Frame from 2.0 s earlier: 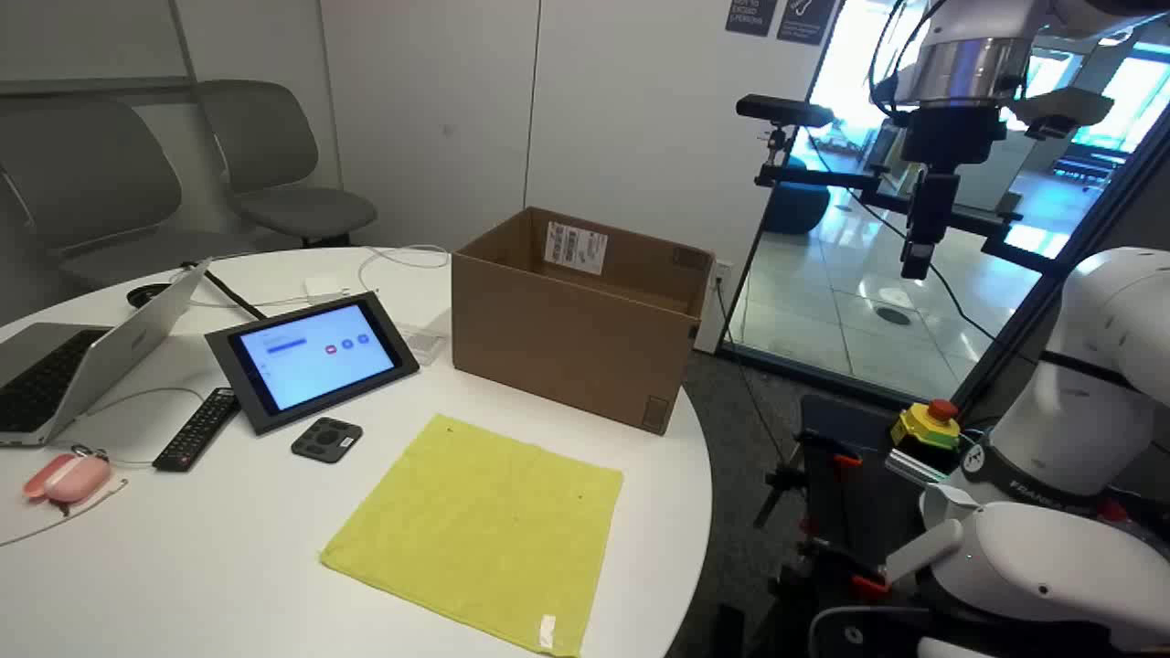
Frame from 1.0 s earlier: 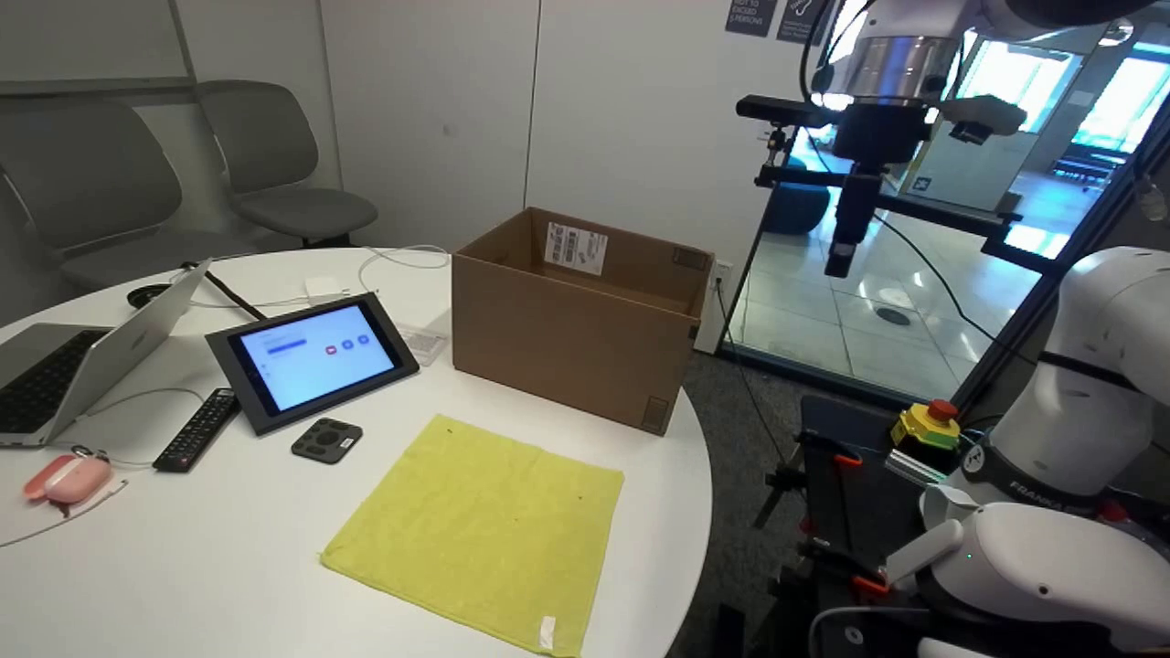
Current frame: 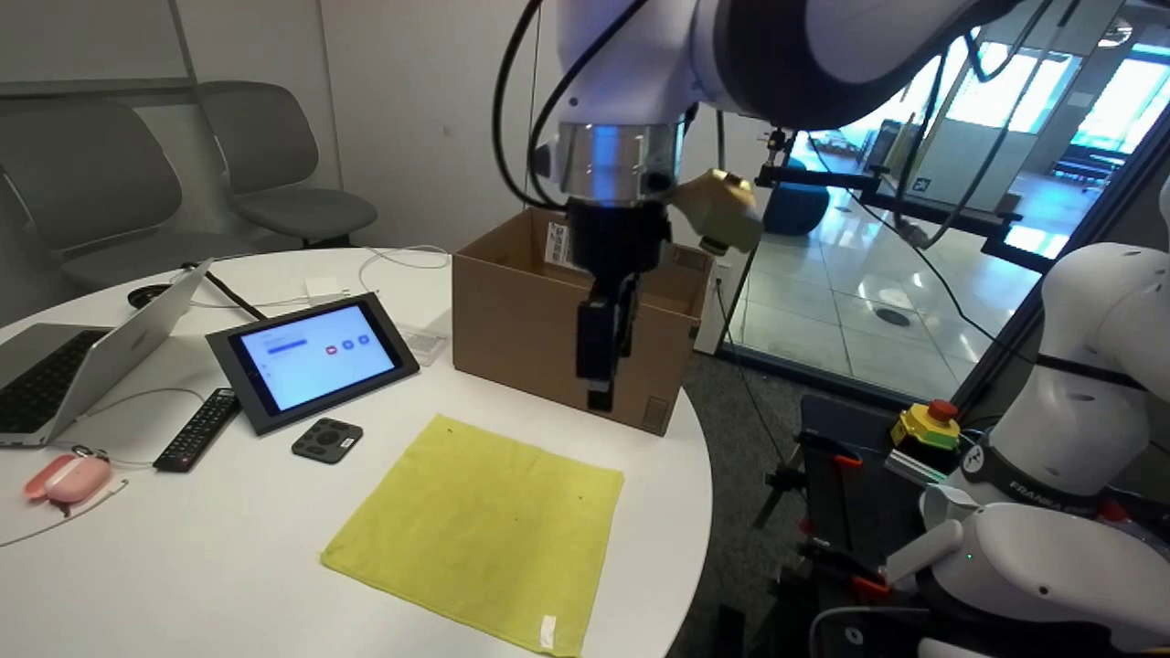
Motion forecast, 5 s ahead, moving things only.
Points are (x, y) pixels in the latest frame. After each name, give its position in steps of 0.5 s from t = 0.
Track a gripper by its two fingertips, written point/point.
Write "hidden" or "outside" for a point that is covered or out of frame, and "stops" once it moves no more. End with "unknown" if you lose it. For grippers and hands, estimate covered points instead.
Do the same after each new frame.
gripper: (614, 354)/(597, 405) (500, 455)/(471, 523) (446, 555)/(411, 642) (401, 622)/outside outside outside outside outside outside outside outside

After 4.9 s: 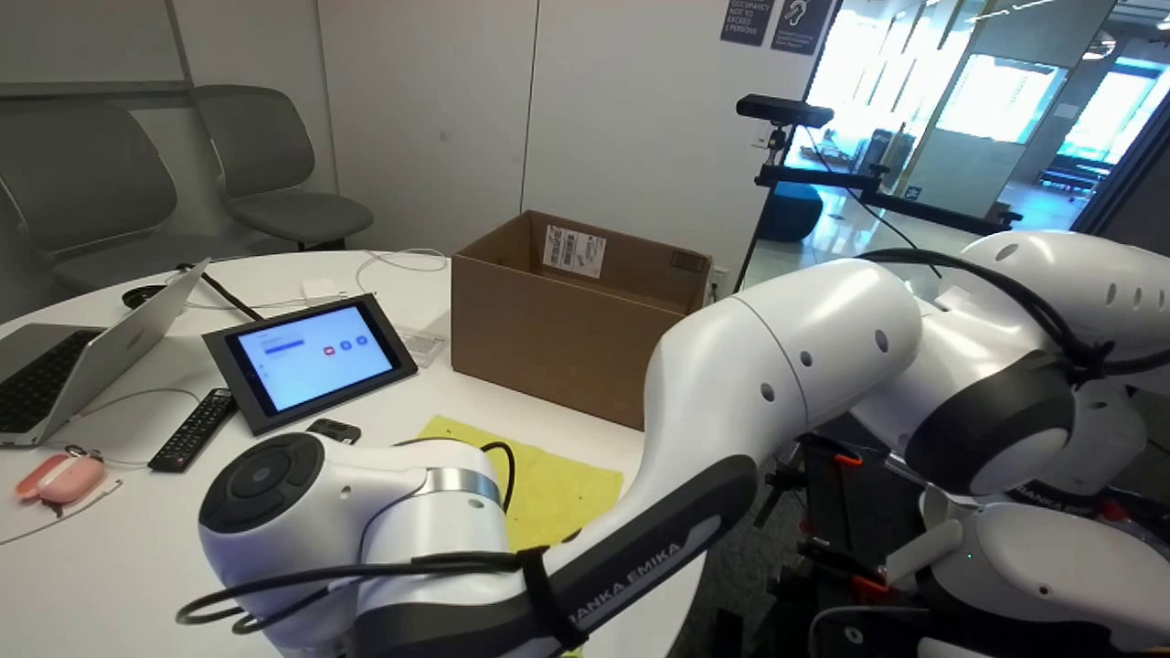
green and white marker: hidden hidden hidden (467, 502) (497, 515) stops
gripper: outside (369, 571)/(359, 584) (416, 491)/(408, 500) (474, 498)/(467, 506) (500, 510)/(494, 517) (503, 510)/(496, 518) (530, 490)/(498, 518) (567, 450)/(527, 477) (615, 451)/(577, 473) (631, 463)/(592, 483) (635, 483)/(595, 504)

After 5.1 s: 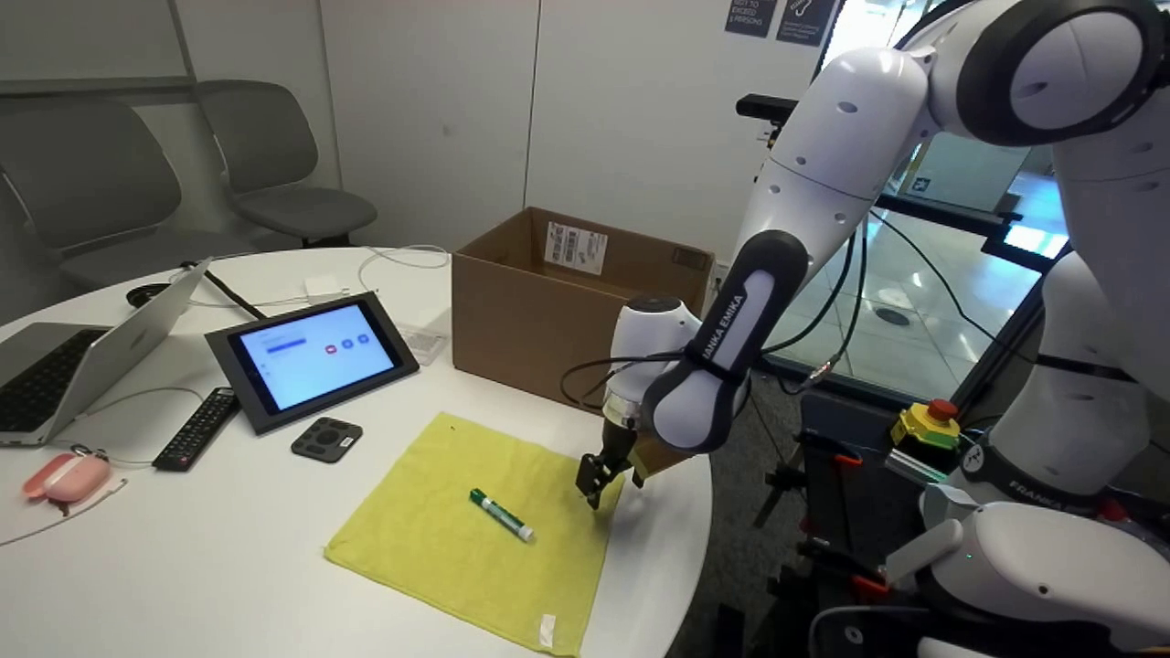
yellow cloth: (483, 530) (483, 530) (483, 530) (486, 528) (486, 528) (486, 528) (477, 536) (472, 559) stops
gripper: (634, 484)/(594, 505) (626, 479)/(585, 497) (621, 477)/(580, 494) (605, 485)/(583, 495) (586, 488)/(585, 488) (580, 488)/(580, 488) (549, 500)/(549, 500) (546, 596)/(546, 596) (553, 612)/(544, 642) (524, 549)/(496, 613) (498, 466)/(458, 509)

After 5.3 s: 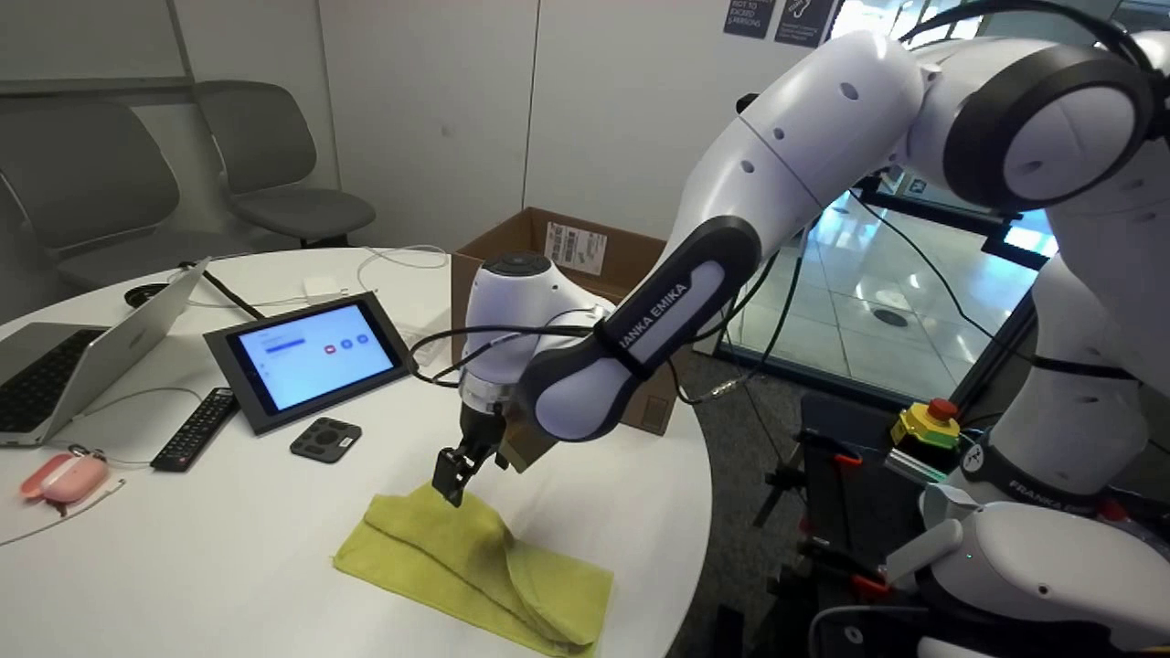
yellow cloth: (475, 567) (475, 567) (475, 567) (475, 567) (475, 566) (475, 565) (475, 569) (475, 578) (472, 583) (462, 584) (444, 585)
gripper: (499, 466)/(456, 501) (487, 485)/(435, 509) (479, 482)/(424, 497) (486, 489)/(432, 501) (474, 491)/(442, 499) (455, 494)/(454, 494) (438, 480)/(438, 480) (404, 538)/(403, 538) (400, 582)/(400, 582) (340, 538)/(340, 538) (337, 556)/(321, 554)

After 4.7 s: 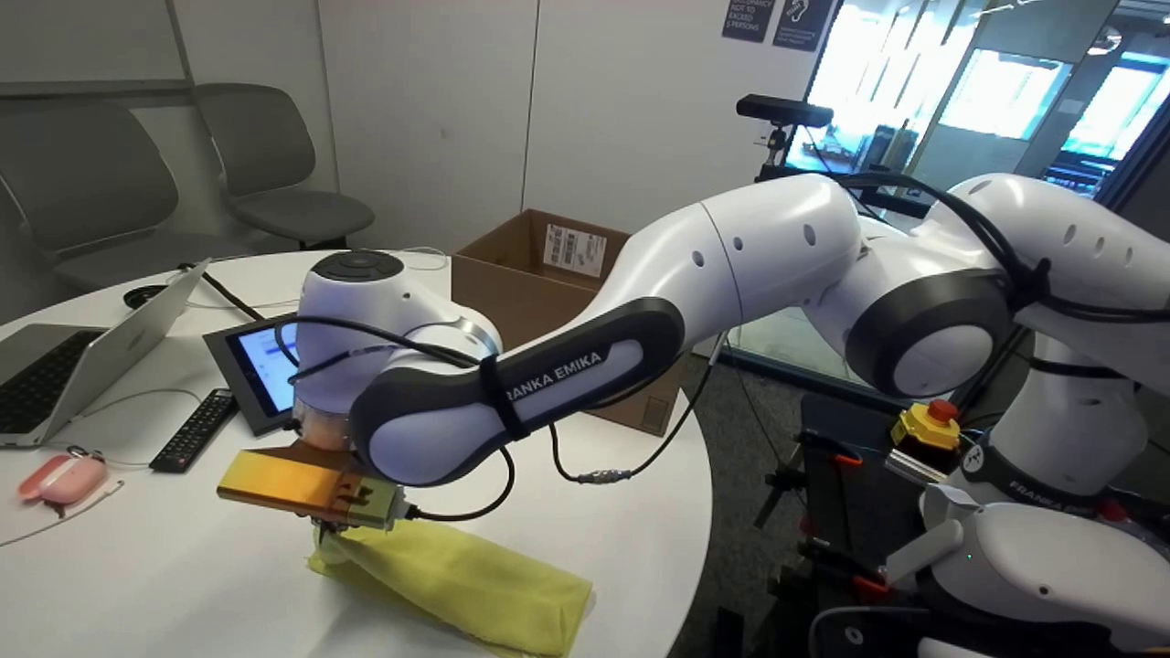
gripper: (331, 534)/(331, 534) (337, 583)/(294, 583) (359, 580)/(264, 611) (434, 554)/(373, 603) (503, 525)/(480, 577) (579, 500)/(594, 548) (618, 491)/(658, 533) (604, 521)/(660, 556) (582, 565)/(647, 587) (564, 587)/(628, 608) (541, 593)/(604, 617)

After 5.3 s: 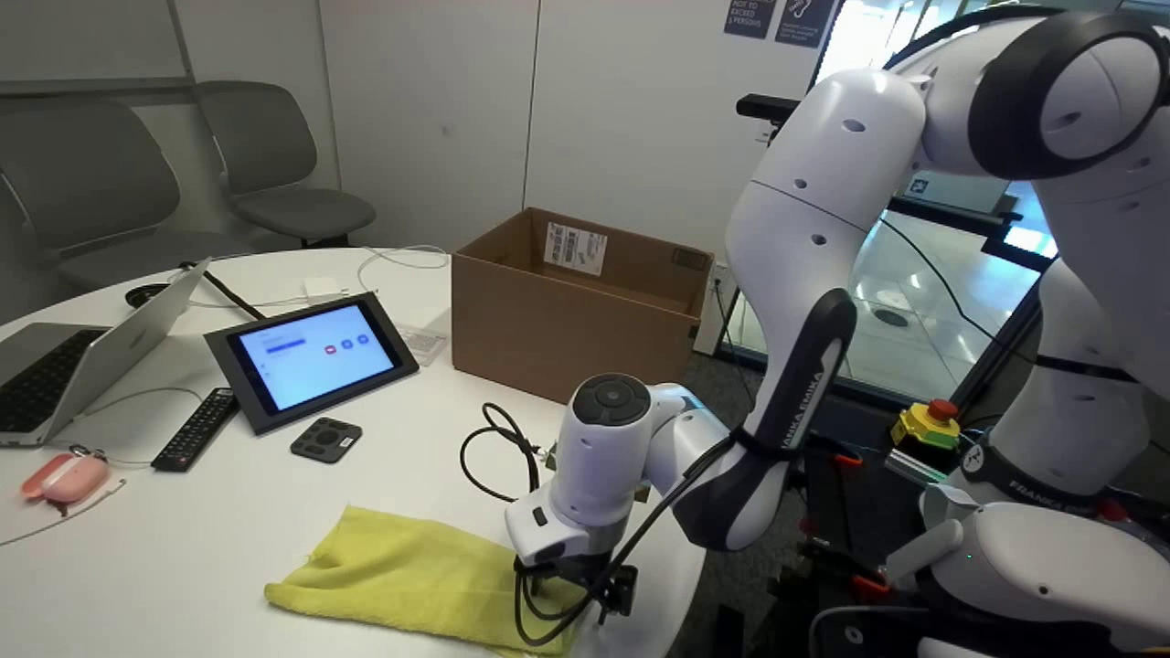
yellow cloth: (435, 585) (437, 585) (459, 580) (496, 572) (490, 570) (484, 568) (463, 567) (442, 558) (413, 532) (454, 540) (484, 547)
gripper: (537, 591)/(599, 616) (542, 594)/(582, 612) (560, 588)/(565, 591) (616, 560)/(620, 563) (626, 530)/(629, 533) (590, 526)/(593, 529) (547, 562)/(550, 565) (511, 554)/(514, 558) (491, 519)/(493, 522) (530, 523)/(533, 526) (622, 530)/(625, 533)

